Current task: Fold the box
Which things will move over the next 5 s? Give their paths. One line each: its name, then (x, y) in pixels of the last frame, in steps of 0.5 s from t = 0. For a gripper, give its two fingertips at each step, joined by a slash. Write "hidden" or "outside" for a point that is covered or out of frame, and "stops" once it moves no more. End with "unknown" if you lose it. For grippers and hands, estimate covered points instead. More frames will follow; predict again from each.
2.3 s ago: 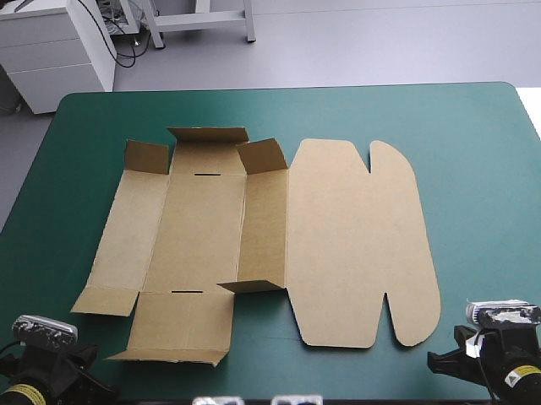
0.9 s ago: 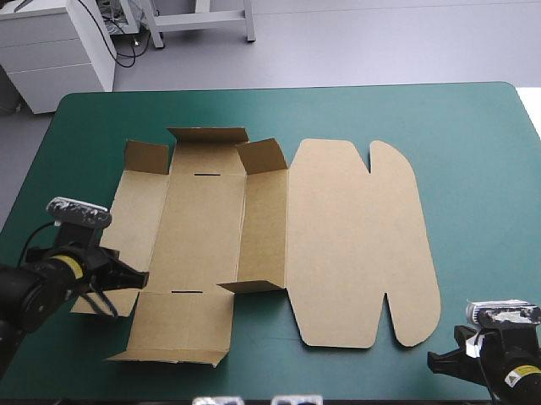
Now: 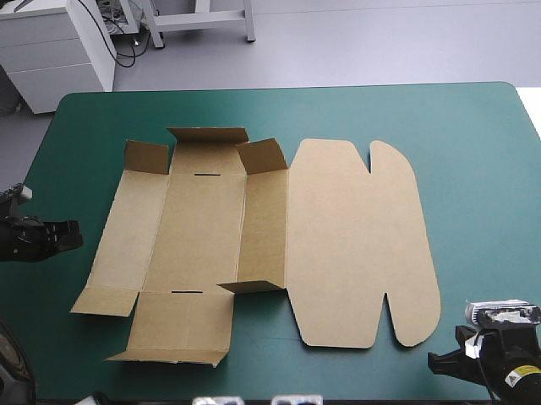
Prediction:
brown cardboard box: (270, 243) (270, 243) (270, 243) (270, 242) (270, 242) (271, 246) (279, 251) (282, 242) (277, 251) (284, 235) (293, 213)
left gripper: (82, 239)/(77, 245) (80, 247)/(77, 255) (97, 253)/(89, 267) (125, 250)/(116, 262) (142, 248)/(135, 256) (142, 245)/(138, 249) (149, 218)/(145, 222) (190, 152)/(187, 149) (232, 134)/(231, 128) (244, 124)/(243, 118) (248, 112)/(247, 106)

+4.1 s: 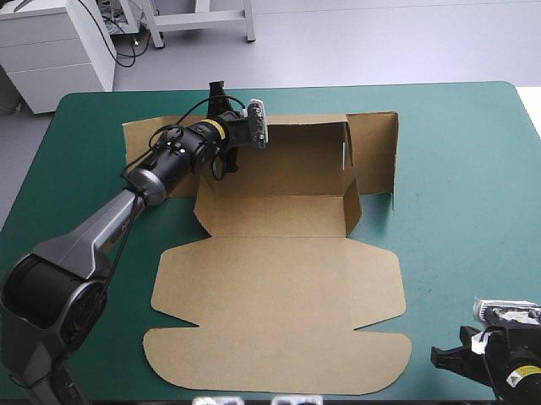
brown cardboard box: (276, 253) (286, 231) (295, 209) (300, 200) (300, 199) (295, 199) (300, 198) (302, 197) (300, 199) stops
left gripper: (240, 132)/(239, 127) (245, 121)/(244, 115) (249, 110)/(248, 104) (253, 107)/(252, 101) (254, 108)/(254, 102) (250, 108)/(249, 102) (253, 108)/(252, 102) (254, 108)/(253, 102) (254, 110)/(253, 104) stops
right gripper: (463, 329)/(506, 332) (458, 326)/(503, 330) (453, 323)/(500, 328) (448, 241)/(490, 246) (433, 117)/(457, 118) (386, 98)/(395, 98) (380, 92)/(385, 93) (376, 117)/(381, 118) (371, 129)/(376, 130) (373, 145)/(378, 146) (387, 159)/(392, 160)

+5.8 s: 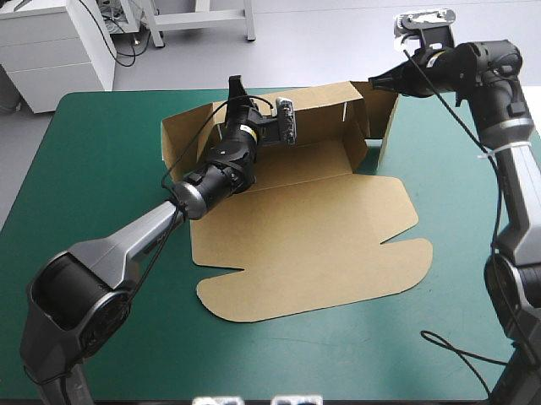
brown cardboard box: (297, 200) (296, 202) (296, 202) (296, 202) (296, 201) (293, 212) (290, 225) (285, 240) (276, 271) (286, 274) (289, 271)
left gripper: (254, 113)/(253, 107) (256, 114)/(255, 108) (257, 115)/(256, 109) (256, 115)/(255, 109) (255, 115)/(254, 109) (251, 127)/(250, 121) (246, 143)/(246, 137) (241, 157)/(240, 151) (238, 167)/(238, 162) (253, 157)/(252, 151) (256, 152)/(255, 147)
right gripper: (385, 87)/(390, 88) (365, 99)/(370, 99) (364, 113)/(369, 114) (392, 170)/(397, 170) (419, 227)/(424, 226) (427, 241)/(432, 240) (431, 247)/(436, 246) (434, 252)/(440, 251) (434, 245)/(440, 245) (434, 243)/(439, 242) (429, 234)/(435, 234)

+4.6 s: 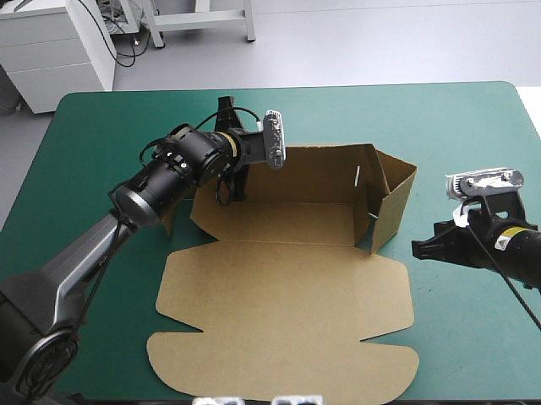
brown cardboard box: (288, 273) (289, 270) (294, 272) (300, 274) stops
left gripper: (255, 155)/(254, 149) (256, 152)/(255, 146) (259, 156)/(259, 150) (262, 160)/(262, 154) (265, 164)/(265, 158) stops
right gripper: (434, 243)/(439, 242) (429, 232)/(434, 232) (416, 196)/(422, 197) (404, 160)/(409, 161) (392, 123)/(397, 125) (388, 143)/(394, 144) (385, 164)/(391, 165) (379, 191)/(384, 192) (377, 205)/(385, 203) (377, 207)/(391, 200) (371, 209)/(392, 197)

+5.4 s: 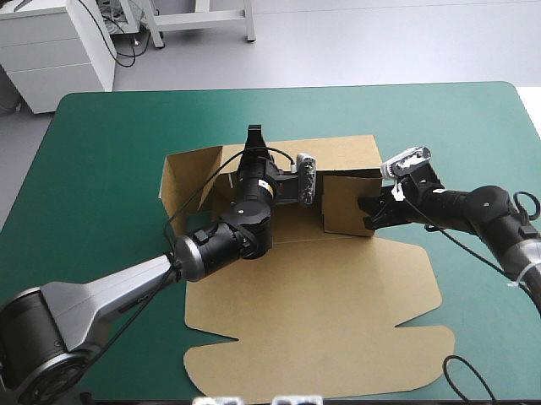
brown cardboard box: (305, 273) (308, 270) (311, 269) (317, 269) (323, 270) (316, 272) (294, 280) (293, 282) (299, 285) (303, 279) (307, 275)
left gripper: (267, 164)/(267, 158) (268, 165)/(268, 157) (271, 177)/(271, 154) (285, 204)/(287, 154) (303, 222)/(300, 157) (271, 207)/(251, 146) (131, 141)/(88, 125) (67, 152)/(31, 147) (65, 166)/(40, 164) (68, 175)/(53, 173) (68, 178)/(55, 176)
right gripper: (358, 202)/(383, 192) (365, 191)/(380, 185) (370, 183)/(378, 180) (373, 182)/(381, 178) (375, 180)/(383, 177) (369, 180)/(376, 177) (348, 186)/(356, 183) (349, 188)/(357, 186) (353, 191)/(360, 188) (348, 183)/(357, 181) (348, 174)/(364, 170)

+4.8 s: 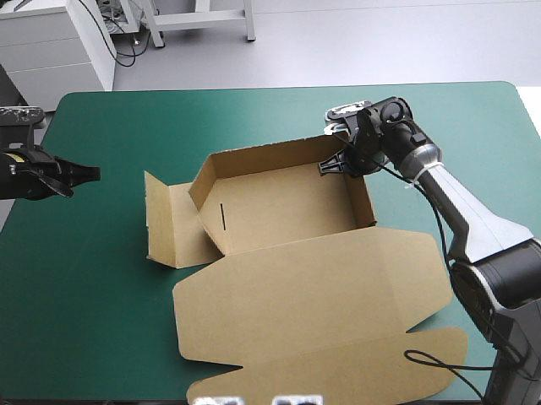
brown cardboard box: (305, 277) (308, 273) (309, 273) (309, 273) (309, 273) (310, 273) (311, 253) (310, 214) (302, 209) (294, 205) (289, 202)
left gripper: (68, 177)/(55, 175) (68, 179)/(55, 177) (69, 188)/(58, 186) (69, 194)/(59, 192) (69, 194)/(59, 192) (69, 194)/(59, 192) (62, 190)/(54, 189) (61, 179)/(57, 180) (97, 165)/(94, 168) (133, 152)/(131, 156) (157, 143)/(156, 148)
right gripper: (347, 181)/(357, 179) (348, 167)/(372, 161) (351, 140)/(379, 134) (353, 133)/(382, 127) (353, 157)/(378, 153) (357, 181)/(373, 178) (371, 181)/(380, 180) (390, 153)/(398, 153) (385, 147)/(393, 147) (380, 141)/(389, 141) (376, 138)/(385, 138)

